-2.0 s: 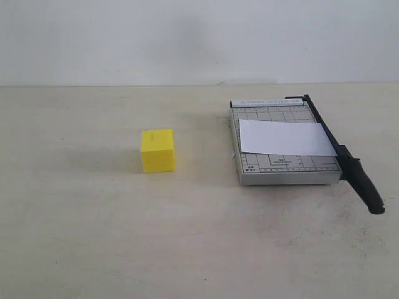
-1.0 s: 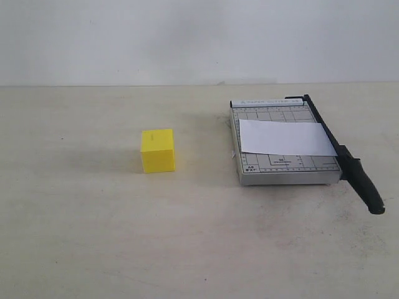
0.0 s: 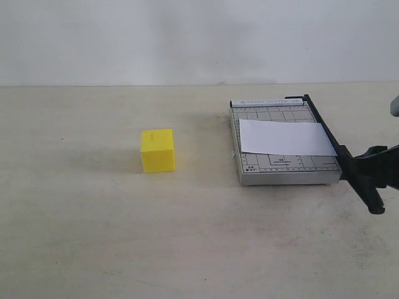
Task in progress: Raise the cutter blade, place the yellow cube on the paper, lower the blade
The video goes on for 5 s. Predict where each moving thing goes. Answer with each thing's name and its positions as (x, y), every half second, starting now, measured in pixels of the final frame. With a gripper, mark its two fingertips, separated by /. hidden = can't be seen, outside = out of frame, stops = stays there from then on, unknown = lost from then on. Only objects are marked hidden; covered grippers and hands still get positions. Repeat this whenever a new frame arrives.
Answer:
black cutter blade arm with handle: (347, 158) (347, 158) (353, 133) (354, 121) (353, 119) stops
robot's right gripper: (372, 151)/outside (366, 178)/(380, 180) (386, 135)/outside outside outside outside outside outside outside outside outside

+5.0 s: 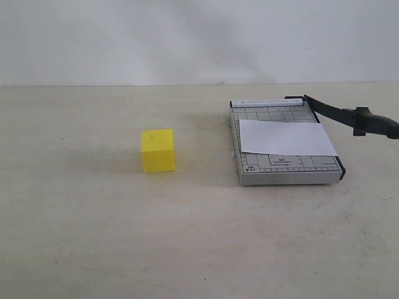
white paper sheet: (286, 138) (286, 138) (286, 138) (286, 137) (286, 137) (292, 138) (302, 139) stops
robot's left gripper: outside (63, 66)/(65, 67) (153, 108)/(156, 109) (276, 120)/(278, 122) (283, 148)/(285, 149) (308, 149)/(310, 150) (319, 158)/(321, 160) (314, 150)/(316, 151) (325, 102)/(328, 103) (272, 94)/(275, 95) (140, 124)/(188, 136)

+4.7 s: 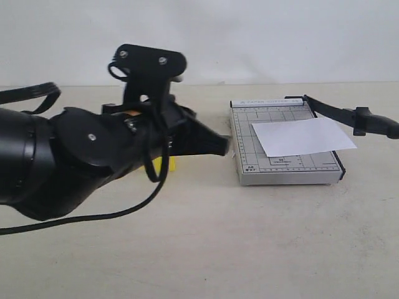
yellow cube: (158, 151) (158, 151) hidden hidden hidden (132, 164) (130, 166) stops
robot's left gripper: (200, 116)/(203, 117) (113, 117)/(175, 125) (153, 96)/(204, 109) (128, 114)/(178, 120) (139, 126)/(178, 131) (142, 130)/(144, 130) (87, 75)/(90, 75) (160, 124)/(163, 125) (99, 157)/(113, 155) (97, 142)/(157, 128) (90, 118)/(150, 118)

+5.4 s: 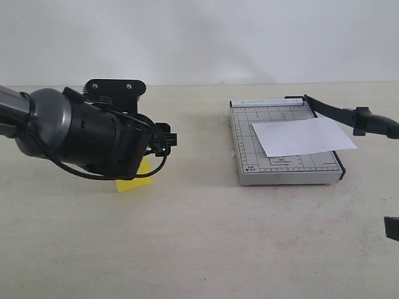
yellow cube: (130, 166) (133, 162) (138, 156) (231, 130) (287, 115) (276, 117) (277, 121) (278, 126) stops
robot's left gripper: (101, 140)/(157, 139) (107, 166)/(157, 162) (127, 149)/(162, 152) (222, 95)/(252, 117) (275, 89)/(301, 112) (274, 100)/(299, 120) (275, 112)/(299, 131) (267, 110)/(305, 138) (260, 114)/(302, 139) (247, 100)/(288, 130) (189, 77)/(236, 113)

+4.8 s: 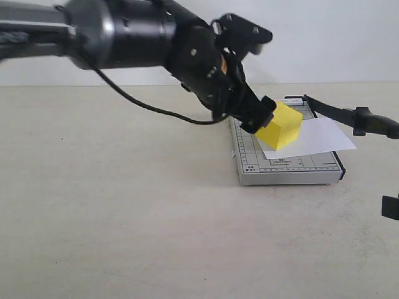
white paper sheet: (302, 138) (302, 138) (302, 138) (302, 138) (302, 138) (301, 138) (299, 138) (297, 138) (295, 139) stops
black cutter blade arm with handle: (353, 118) (353, 118) (353, 118) (353, 118) (353, 118) (352, 124) (351, 134) (351, 144) (349, 150) (348, 156) (347, 158)
robot's left gripper: (219, 98)/(264, 128) (169, 105)/(224, 130) (129, 75)/(131, 77) outside outside outside stops
robot's right gripper: outside outside outside outside outside (384, 64)/outside (369, 112)/(395, 111) (375, 134)/(390, 134) (365, 181)/(379, 182) (360, 187)/(392, 190) outside

